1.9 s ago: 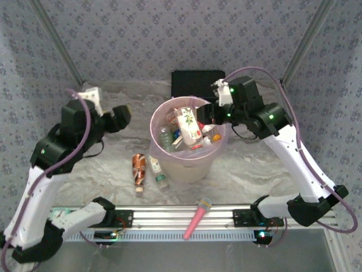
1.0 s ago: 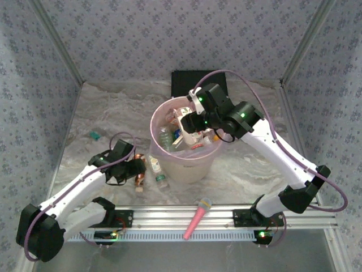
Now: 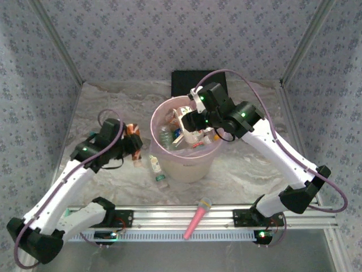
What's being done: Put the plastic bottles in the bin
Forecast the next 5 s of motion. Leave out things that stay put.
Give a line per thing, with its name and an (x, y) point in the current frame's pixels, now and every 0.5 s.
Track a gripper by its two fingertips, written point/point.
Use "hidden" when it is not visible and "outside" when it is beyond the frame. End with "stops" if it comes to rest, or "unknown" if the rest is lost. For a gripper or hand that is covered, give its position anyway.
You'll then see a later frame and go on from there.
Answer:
brown-labelled plastic bottle: (134, 143) (145, 108) (166, 120) (161, 131) (161, 133) (162, 136) (164, 139) stops
robot's left gripper: (130, 147)/(139, 142) (142, 113)/(148, 107) (160, 123)/(170, 117) (156, 118)/(167, 114) (155, 100)/(165, 99) (165, 122)/(168, 121) (162, 113)/(174, 112) (115, 107)/(134, 102) (128, 157)/(142, 145) (142, 164)/(153, 151) (146, 167)/(157, 154)

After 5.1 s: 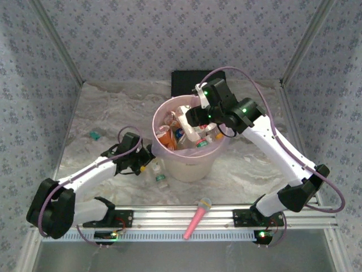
clear bottle with green neck band: (157, 169) (158, 169) (143, 140) (128, 112) (164, 105) (176, 120) (180, 131) (182, 139) (184, 138) (184, 138) (178, 141)
robot's left gripper: (146, 167)/(158, 154) (147, 167)/(157, 158) (139, 156)/(148, 149) (117, 110)/(126, 104) (159, 91)/(169, 90) (170, 108)/(180, 107) (160, 101)/(179, 102) (175, 112)/(180, 113) (173, 126)/(177, 126) (176, 124)/(179, 124) (146, 116)/(154, 115)
robot's right gripper: (190, 116)/(204, 111) (191, 116)/(205, 111) (192, 116)/(205, 111) (212, 107)/(226, 105) (220, 109)/(234, 109) (221, 116)/(233, 117) (220, 111)/(232, 112) (192, 121)/(202, 118) (206, 116)/(216, 115) (191, 125)/(201, 121) (179, 133)/(189, 127)

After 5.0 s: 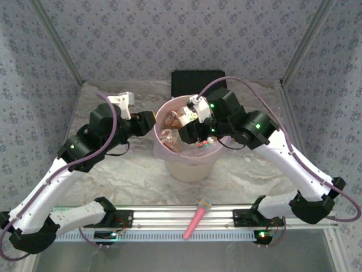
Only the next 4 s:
robot's left gripper: (146, 116)/(154, 115) (150, 126)/(159, 124) (126, 110)/(147, 107) (90, 133)/(112, 127) (94, 146)/(114, 141) (98, 135)/(118, 132) (101, 132)/(120, 130) stops
robot's right gripper: (179, 132)/(189, 127) (175, 131)/(184, 125) (196, 106)/(217, 99) (255, 113)/(277, 120) (251, 129)/(271, 134) (245, 129)/(265, 131) stops

